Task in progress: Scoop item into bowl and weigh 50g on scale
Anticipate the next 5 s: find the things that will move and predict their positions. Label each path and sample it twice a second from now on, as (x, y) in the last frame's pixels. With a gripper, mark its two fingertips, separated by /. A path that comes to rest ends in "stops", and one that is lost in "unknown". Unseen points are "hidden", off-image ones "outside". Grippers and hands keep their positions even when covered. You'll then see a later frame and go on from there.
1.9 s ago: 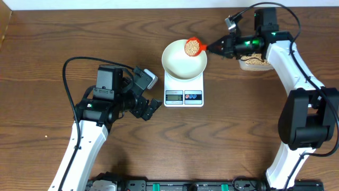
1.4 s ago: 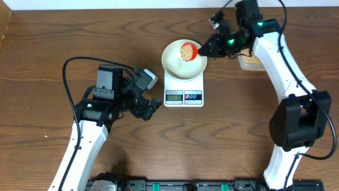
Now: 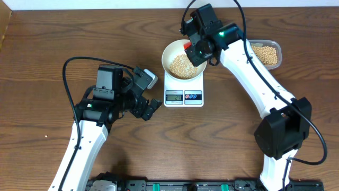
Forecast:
red measuring scoop: (190, 47) (194, 42) (198, 36) (243, 31) (267, 42) (268, 53) (260, 54) (258, 51) (264, 56) (263, 50) (247, 39)
robot's right gripper: (195, 54)/(195, 54) (195, 46)/(195, 46) (201, 41)/(201, 41) (252, 27)/(252, 27) (273, 45)/(273, 45) (271, 54)/(271, 54) (260, 54)/(260, 54) (265, 51)/(265, 51) (273, 55)/(273, 55) (274, 51)/(274, 51) (265, 41)/(265, 41)

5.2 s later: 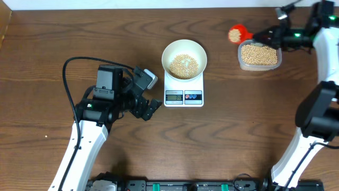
red measuring scoop: (240, 34) (211, 33) (196, 44) (192, 52) (192, 54) (192, 53) stops
robot's right gripper: (250, 37)/(250, 37) (220, 35)/(220, 35) (207, 43)/(207, 43) (199, 53)/(199, 53) (199, 54)/(199, 54) (198, 54)/(198, 54) (196, 54)/(196, 54) (200, 51)/(200, 51) (199, 51)/(199, 51) stops

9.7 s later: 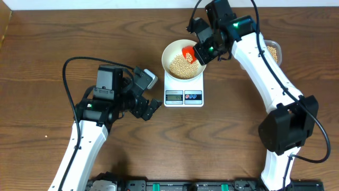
red measuring scoop: (191, 54) (195, 50) (195, 48) (195, 49) (192, 52) stops
robot's right gripper: (196, 56)/(196, 56) (204, 51)/(204, 51) (205, 49)/(205, 49) (204, 49)/(204, 49) (200, 53)/(200, 53) (200, 53)/(200, 53) (199, 55)/(199, 55) stops

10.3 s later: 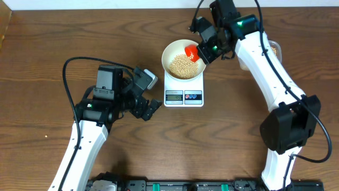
robot's right gripper: (200, 54)/(200, 54) (200, 53)/(200, 53) (204, 51)/(204, 51) (204, 51)/(204, 51) (199, 55)/(199, 55) (199, 55)/(199, 55) (204, 50)/(204, 50) (205, 49)/(205, 49) (202, 52)/(202, 52) (196, 56)/(196, 56) (198, 55)/(198, 55)

